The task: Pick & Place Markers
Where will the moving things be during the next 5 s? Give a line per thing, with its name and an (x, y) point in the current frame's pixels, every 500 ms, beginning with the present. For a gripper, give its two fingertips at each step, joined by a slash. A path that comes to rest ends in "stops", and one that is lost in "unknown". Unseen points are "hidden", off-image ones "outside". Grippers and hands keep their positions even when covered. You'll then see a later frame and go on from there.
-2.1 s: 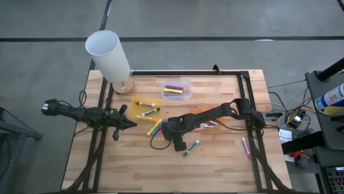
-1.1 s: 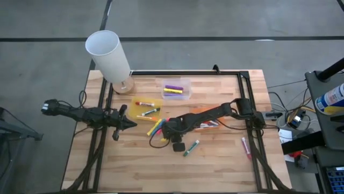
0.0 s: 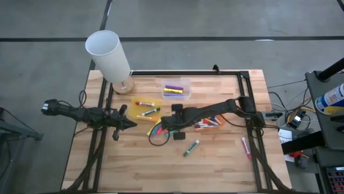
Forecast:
robot's right gripper: (174, 122)/(174, 120) (176, 105)/(176, 103) (179, 94)/(179, 92) (177, 89)/(177, 87) (176, 89)/(177, 86) (175, 91)/(176, 86) (175, 112)/(175, 107) (175, 132)/(174, 127) (172, 136)/(170, 132) (174, 135)/(173, 130) (176, 133)/(175, 129)

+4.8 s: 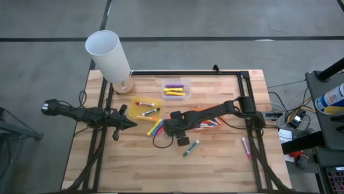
teal marker: (174, 131) (174, 131) hidden hidden hidden hidden hidden hidden (175, 88) (173, 92) hidden
robot's right gripper: (176, 133)/(175, 129) (177, 134)/(176, 131) (177, 133)/(177, 131) (170, 132)/(169, 130) (170, 128)/(170, 126) (174, 107)/(174, 105) (179, 89)/(179, 87) (179, 88)/(180, 86) (175, 87)/(176, 82) (173, 90)/(175, 85) (168, 105)/(169, 98)

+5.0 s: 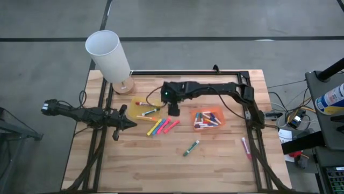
red marker: (171, 127) (171, 127) (171, 127) (171, 127) hidden hidden hidden hidden (175, 86) (176, 88) hidden
robot's right gripper: (168, 105)/(169, 98) (169, 124)/(168, 117) (169, 128)/(168, 121) (173, 129)/(172, 123) (174, 130)/(174, 126) (174, 128)/(174, 127) (167, 121)/(167, 120) (170, 107)/(170, 105) (174, 89)/(175, 87) (175, 86)/(177, 82) (173, 91)/(175, 85)

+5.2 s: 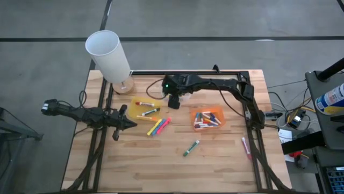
pink marker: (163, 126) (163, 126) (163, 126) (163, 126) (164, 127) (165, 117) (168, 98) (169, 84) (172, 82) (173, 86) (173, 92)
robot's right gripper: (171, 97)/(172, 91) (166, 119)/(164, 114) (166, 124)/(163, 119) (168, 128)/(165, 124) (168, 127)/(167, 126) (168, 124)/(168, 123) (169, 99)/(169, 97) (171, 85)/(171, 84) (174, 84)/(174, 82) (174, 85)/(175, 80) (171, 91)/(173, 85)

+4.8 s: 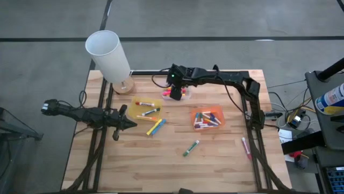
robot's right gripper: (173, 87)/(174, 82) (169, 96)/(170, 90) (163, 107)/(163, 101) (162, 126)/(160, 120) (163, 125)/(161, 120) (164, 121)/(163, 117) (164, 120)/(163, 116) (163, 123)/(161, 116) (165, 125)/(163, 119) (167, 132)/(167, 131) (172, 121)/(172, 119)

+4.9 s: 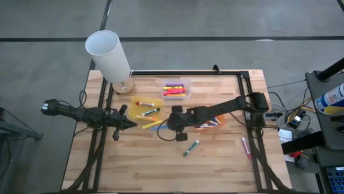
blue marker: (161, 127) (163, 111) (167, 94) (170, 85) (172, 88) (174, 91) stops
robot's right gripper: (171, 126)/(171, 124) (174, 112)/(174, 110) (176, 98)/(176, 96) (181, 87)/(182, 85) (177, 94)/(180, 87) (165, 114)/(166, 106) (164, 123)/(165, 115) (163, 125)/(164, 117) (159, 127)/(160, 119) (160, 129)/(161, 122) (162, 126)/(164, 119)

